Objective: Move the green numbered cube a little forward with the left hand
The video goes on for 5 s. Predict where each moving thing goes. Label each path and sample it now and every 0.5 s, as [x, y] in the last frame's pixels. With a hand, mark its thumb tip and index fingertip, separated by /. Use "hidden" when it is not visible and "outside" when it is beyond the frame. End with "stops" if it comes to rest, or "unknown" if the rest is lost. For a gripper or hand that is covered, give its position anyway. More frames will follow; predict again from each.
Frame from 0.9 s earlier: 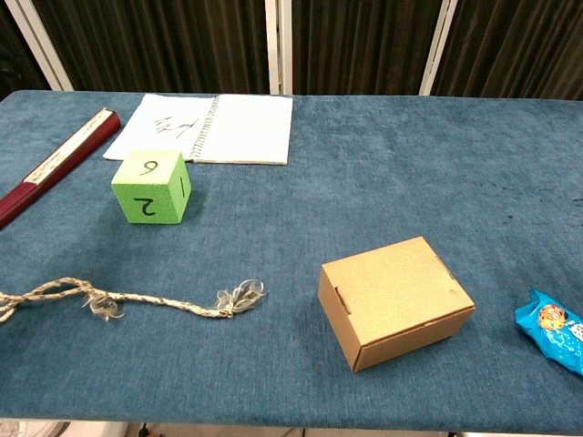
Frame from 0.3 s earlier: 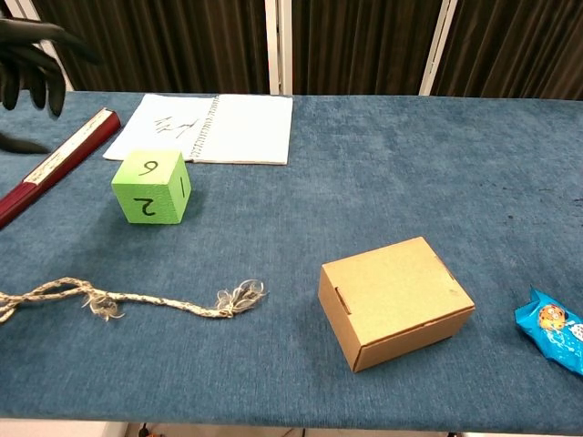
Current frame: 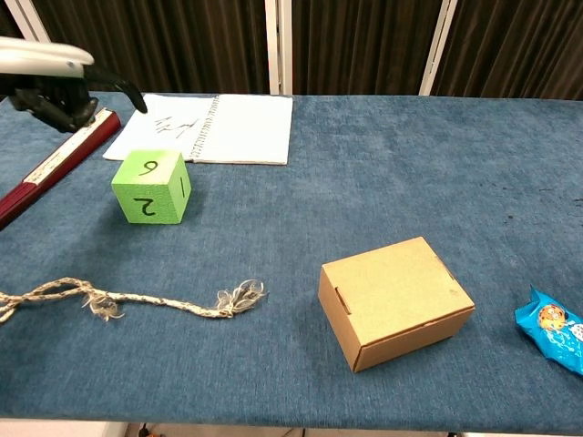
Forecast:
green numbered cube: [152, 187] [152, 187] [151, 190] [140, 210] [142, 217] [158, 219] [163, 224] [172, 222] [177, 216] [178, 215] [176, 220]
left robot hand: [96, 101]/[145, 112] [105, 125]/[146, 141] [98, 148]/[134, 153] [72, 177]/[111, 182] [55, 199]/[101, 218] [72, 213]/[117, 246] [95, 236]/[130, 273] [115, 248]/[161, 275] [126, 248]/[179, 266] [106, 240]/[167, 252] [67, 229]/[135, 239]

